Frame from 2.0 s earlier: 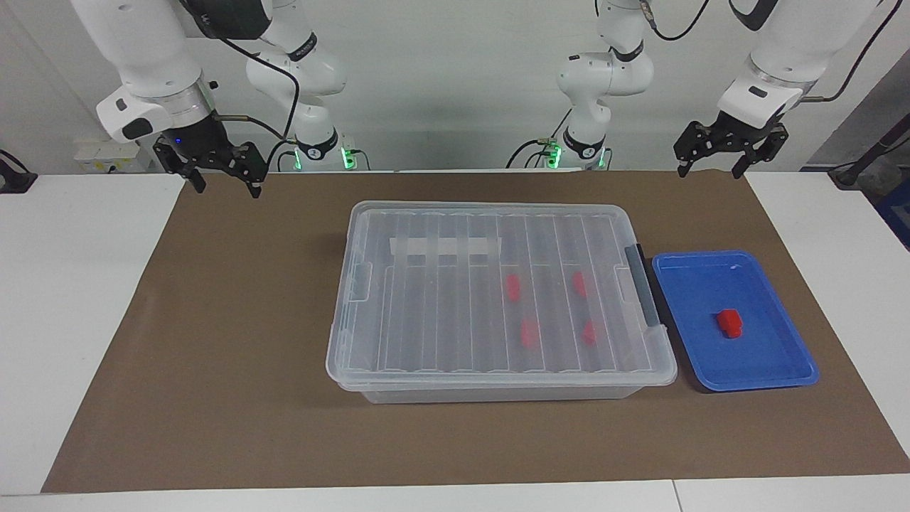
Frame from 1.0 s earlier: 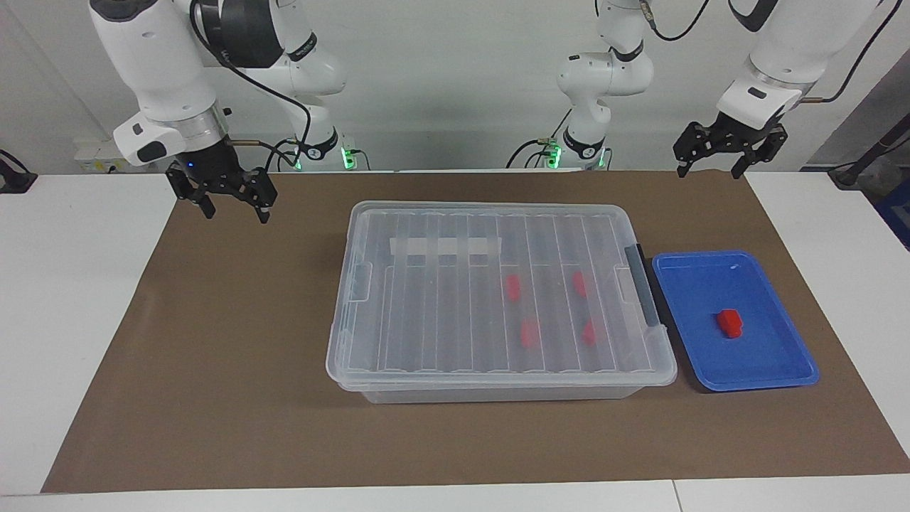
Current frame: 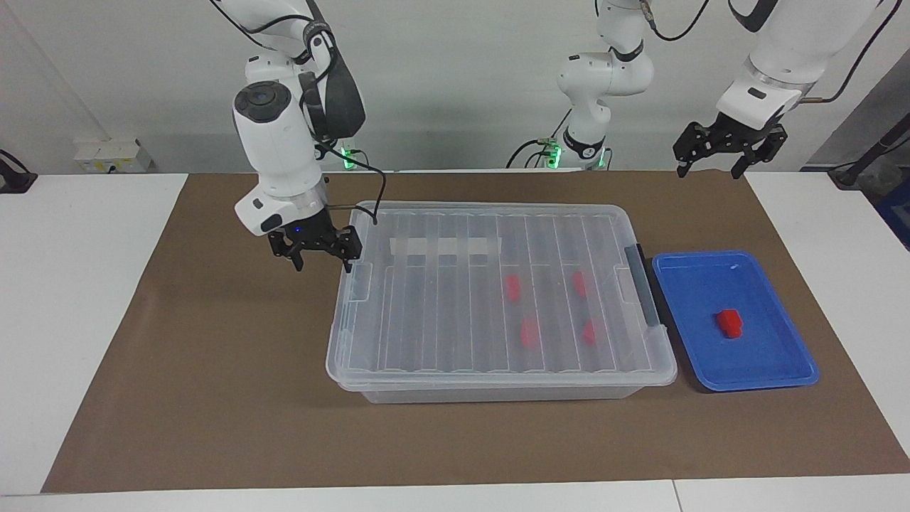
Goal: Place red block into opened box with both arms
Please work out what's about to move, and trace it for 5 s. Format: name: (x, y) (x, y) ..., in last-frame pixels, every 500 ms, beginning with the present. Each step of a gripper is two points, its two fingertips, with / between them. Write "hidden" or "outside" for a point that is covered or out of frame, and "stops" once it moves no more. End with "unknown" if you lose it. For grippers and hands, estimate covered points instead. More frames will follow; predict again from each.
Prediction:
clear plastic box lid: (499, 292) (499, 292) (483, 292) (447, 292) (414, 291) (377, 290) (370, 290) stops
robot's left gripper: (684, 173)/(735, 174) (684, 173)/(735, 174) (684, 173)/(734, 174) (683, 173)/(734, 173) (703, 203)/(750, 199) (708, 270)/(750, 265) (715, 294)/(754, 293) (710, 314)/(749, 315) (710, 317)/(749, 318) (709, 320)/(745, 321) (714, 323)/(739, 324)
robot's right gripper: (301, 266)/(347, 269) (307, 275)/(351, 277) (295, 279)/(340, 277) (252, 287)/(299, 280) (219, 293)/(266, 277) (197, 296)/(242, 273) (196, 297)/(240, 272) (194, 296)/(237, 270) (191, 259)/(238, 239) (214, 237)/(263, 232) (229, 226)/(278, 230)

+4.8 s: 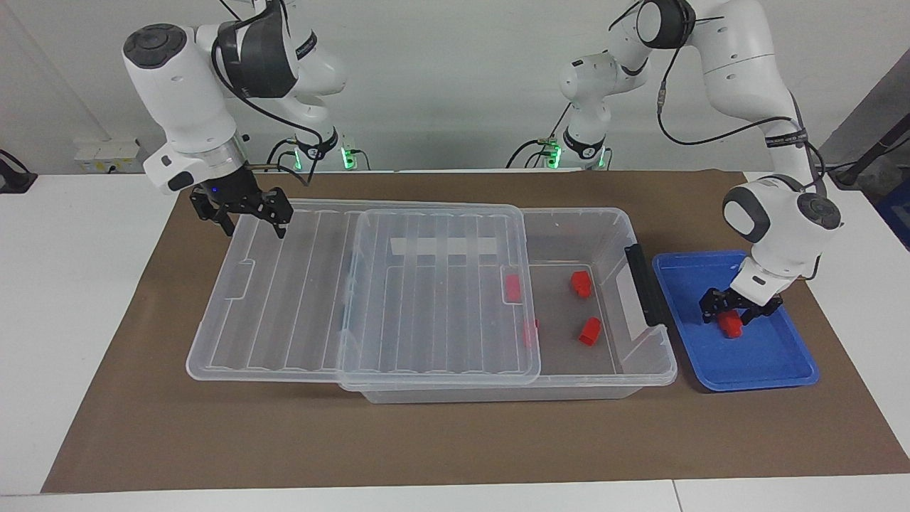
red block: (729, 323) (726, 323) (709, 291) (676, 262) (614, 256) (577, 274) (575, 292) (562, 297) stops
robot's left gripper: (710, 321)/(745, 322) (718, 324)/(733, 324) (725, 298)/(739, 298) (649, 254)/(663, 250) (572, 259)/(585, 253) (570, 286)/(583, 282) (563, 298)/(575, 294) (552, 300)/(564, 296) (547, 306)/(559, 303) stops
robot's right gripper: (233, 231)/(280, 234) (213, 206)/(263, 214) (210, 195)/(260, 204) (212, 196)/(262, 205) (210, 196)/(260, 205) stops

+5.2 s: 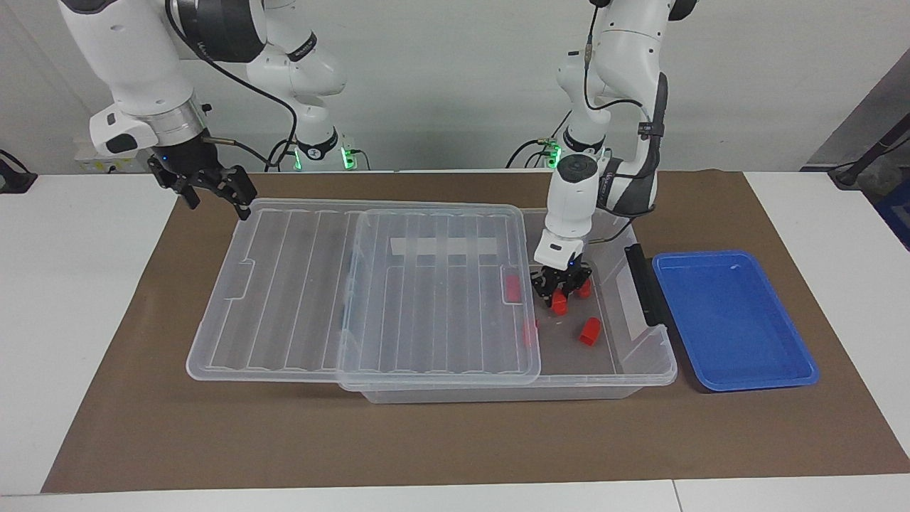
clear plastic box lid: (367, 290) (367, 290) (367, 290) (367, 290) (367, 290) (377, 290) (412, 291) (446, 292) (480, 292) (490, 292) (492, 292)
robot's left gripper: (549, 307)/(562, 304) (547, 306)/(566, 302) (548, 306)/(569, 301) (567, 299)/(589, 291) (637, 258)/(666, 250) (718, 223)/(770, 217) (691, 214)/(744, 211) (697, 203)/(751, 200) stops
robot's right gripper: (196, 205)/(244, 216) (178, 235)/(216, 244) (185, 258)/(194, 261) (194, 275)/(194, 275) (200, 280)/(200, 280) (218, 282)/(219, 282) (259, 282)/(260, 282) (294, 278)/(295, 278) (319, 274)/(319, 274) (328, 272)/(329, 272) (331, 272)/(332, 271)

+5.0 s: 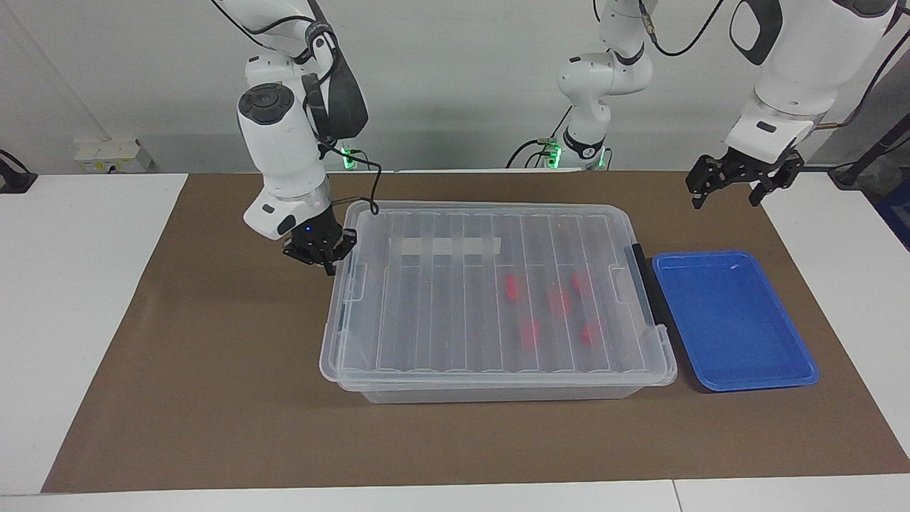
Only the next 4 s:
robot's right gripper: (331, 271)/(332, 271) (332, 271)/(333, 271) (318, 259)/(318, 259) (256, 242)/(276, 243) (194, 214)/(242, 220) (181, 188)/(232, 195) (196, 190)/(247, 196) stops

